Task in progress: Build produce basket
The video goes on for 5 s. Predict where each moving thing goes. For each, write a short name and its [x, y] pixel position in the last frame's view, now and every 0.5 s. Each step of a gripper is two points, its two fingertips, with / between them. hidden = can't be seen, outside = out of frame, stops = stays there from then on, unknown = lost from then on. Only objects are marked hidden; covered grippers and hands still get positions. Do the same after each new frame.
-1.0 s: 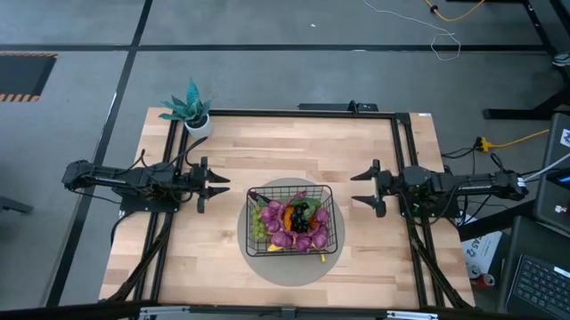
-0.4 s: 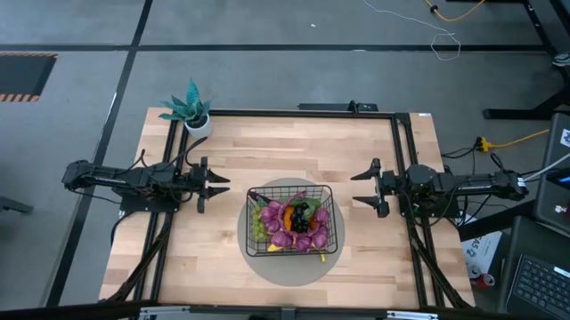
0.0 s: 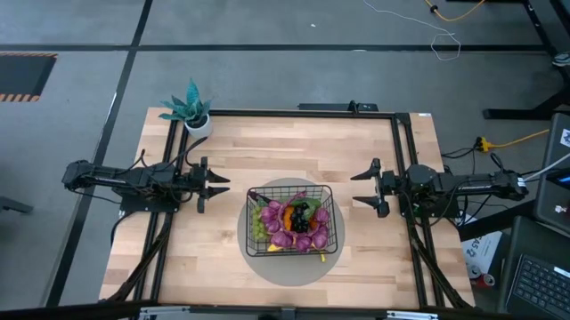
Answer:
robot's right gripper: [353, 198]/[351, 180] [353, 198]/[351, 180] [363, 191]/[360, 172] [362, 192]/[359, 173] [362, 192]/[359, 173] [362, 194]/[359, 175] [360, 198]/[356, 180] stops

